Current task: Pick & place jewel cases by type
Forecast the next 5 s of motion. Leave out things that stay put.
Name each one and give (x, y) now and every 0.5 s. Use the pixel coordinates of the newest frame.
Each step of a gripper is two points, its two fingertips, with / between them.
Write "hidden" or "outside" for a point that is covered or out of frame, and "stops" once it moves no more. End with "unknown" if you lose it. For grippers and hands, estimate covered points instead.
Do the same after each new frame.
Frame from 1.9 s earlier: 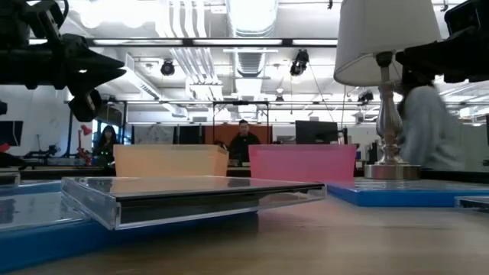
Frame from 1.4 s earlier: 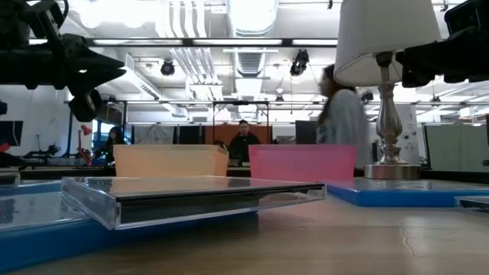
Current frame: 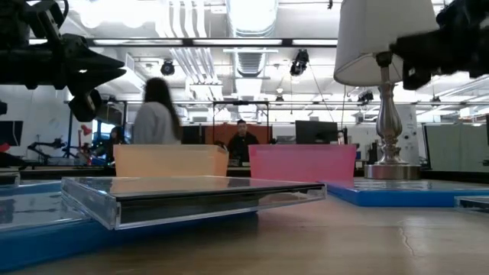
blue translucent disc case: (413, 193) (413, 193) (413, 193) (413, 193) (413, 193) (413, 193) (413, 193) (413, 193) (415, 188) (407, 169) (397, 118)
robot's left gripper: (121, 69)/(120, 65) (126, 41)/(125, 37) (128, 36)/(127, 32) (160, 7)/(160, 2) (187, 25)/(190, 12) (215, 87)/(220, 75) (295, 94)/(305, 79) (382, 126)/(401, 111) (354, 172)/(371, 166) (339, 170)/(353, 166) (297, 75)/(308, 71)
robot's right gripper: (395, 39)/(390, 43) outside/(388, 5) (379, 13)/(377, 20) (381, 12)/(379, 19) (357, 57)/(359, 79) (429, 135)/(453, 150) (402, 173)/(410, 180) (395, 186)/(399, 195) (423, 176)/(424, 194) (412, 161)/(420, 180) (405, 106)/(406, 107)

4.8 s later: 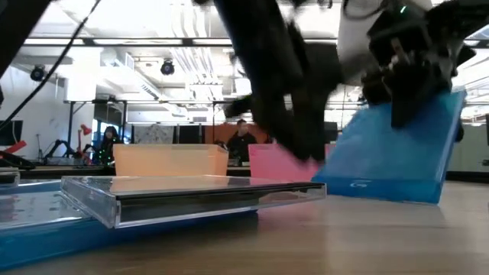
blue translucent disc case: (393, 150) (401, 70) (346, 74) (308, 107) (289, 86) (281, 110) (281, 123) (290, 140) (286, 146) (288, 157) (299, 174)
robot's left gripper: (314, 128)/(326, 125) (248, 23)/(256, 17) (160, 21)/(166, 17) outside outside outside outside outside outside outside (95, 4)/outside
robot's right gripper: (395, 127)/(398, 132) (399, 64)/(400, 65) (352, 72)/(353, 72) (313, 96)/(313, 96) (288, 78)/(288, 78) (286, 98)/(286, 99) (284, 112)/(284, 112) (289, 133)/(289, 133) (286, 139)/(287, 140) (282, 137)/(284, 136) (256, 90)/(270, 104)

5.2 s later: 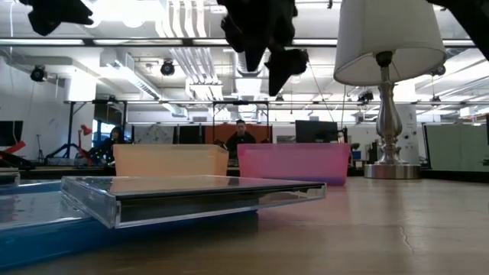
clear jewel case with black tray: (191, 199) (191, 199) (191, 199) (191, 199) (194, 199) (225, 193) (285, 172) (269, 119) (202, 74) (164, 132) (170, 159)
blue translucent disc case: (99, 224) (99, 224) (99, 224) (99, 224) (102, 225) (118, 226) (129, 220) (126, 214) (119, 212) stops
robot's left gripper: (94, 16)/(94, 10) (86, 41)/(81, 30) (70, 36)/(66, 19) (12, 74)/(5, 53) (18, 119)/(3, 98) (98, 169)/(93, 154) (153, 160)/(155, 149) (116, 116)/(119, 103) outside outside outside
robot's right gripper: (253, 71)/(272, 94) (245, 58)/(306, 106) (267, 172)/(315, 201) (221, 169)/(268, 219) (227, 175)/(270, 224) (235, 180)/(275, 234) (286, 168)/(300, 194) (292, 85)/(293, 86) (196, 72)/(196, 73) (173, 127)/(173, 128) (176, 150)/(184, 156)

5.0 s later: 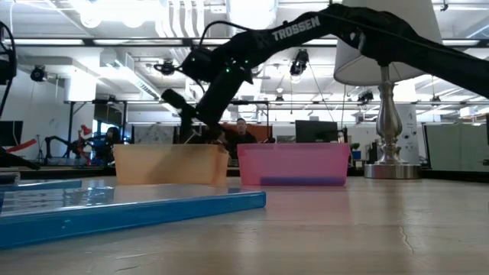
clear jewel case with black tray: (170, 159) (191, 178) stops
clear jewel case with black tray: (8, 180) (8, 180) (10, 179) (12, 179) (14, 179) (49, 178) (65, 176) (79, 165) (104, 150) (201, 101) (196, 132)
blue translucent disc case: (34, 186) (34, 186) (34, 186) (34, 186) (34, 186) (45, 187) (54, 188) (59, 188) stops
orange plastic bin: (171, 165) (187, 165) stops
robot's left gripper: outside outside outside outside outside outside outside outside outside (33, 91)/(35, 83) (57, 54)/(60, 45)
robot's right gripper: (176, 150)/(184, 156) (207, 124)/(233, 132) (148, 43)/(183, 79) (76, 67)/(124, 110) (76, 91)/(122, 129) (77, 155)/(111, 193) (88, 163)/(116, 192) (97, 142)/(99, 145) (138, 127)/(140, 129) (212, 93)/(214, 95) (207, 142)/(208, 144)

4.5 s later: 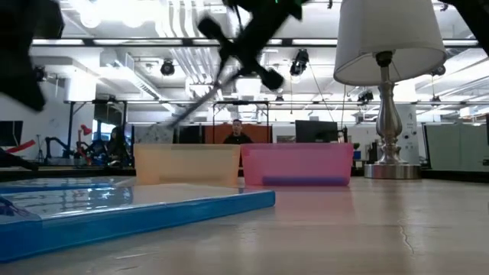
clear jewel case with black tray: (201, 101) (196, 132) (191, 163) (189, 175) stops
blue translucent disc case: (124, 216) (124, 216) (124, 216) (124, 216) (124, 216) (124, 216) (121, 214) (126, 212) (140, 218) (140, 224) (132, 124)
robot's left gripper: (33, 91)/(35, 83) (57, 54)/(60, 45) (56, 56)/(57, 49) (24, 27)/(20, 8) outside outside outside outside outside outside outside
robot's right gripper: (212, 93)/(214, 95) (207, 142)/(208, 144) (208, 127)/(227, 137) (226, 95)/(252, 124) (215, 128)/(242, 158) (214, 180)/(242, 211) (179, 153)/(211, 199) (202, 116)/(231, 177) (231, 159)/(259, 193) (231, 212)/(265, 254) outside/(214, 75)

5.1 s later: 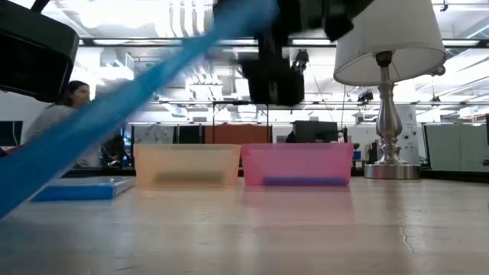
blue translucent disc case: (130, 99) (119, 102) (125, 124) (249, 74) (309, 34) (293, 64) (301, 113) (294, 131) (287, 140) (287, 149) (290, 175)
robot's left gripper: outside outside outside (18, 146)/(25, 126) (71, 35)/(74, 12) (55, 9)/outside (63, 23)/(66, 1) (64, 23)/(67, 2) (63, 34)/(65, 15) stops
robot's right gripper: outside/(207, 54) outside/(108, 77) (162, 88)/(183, 118) (277, 28)/(278, 29) (344, 37)/(344, 37) (315, 69)/(315, 69) (308, 103)/(308, 103) (297, 114)/(297, 114) (310, 129)/(310, 130) (298, 131)/(297, 134) (297, 127)/(292, 121)

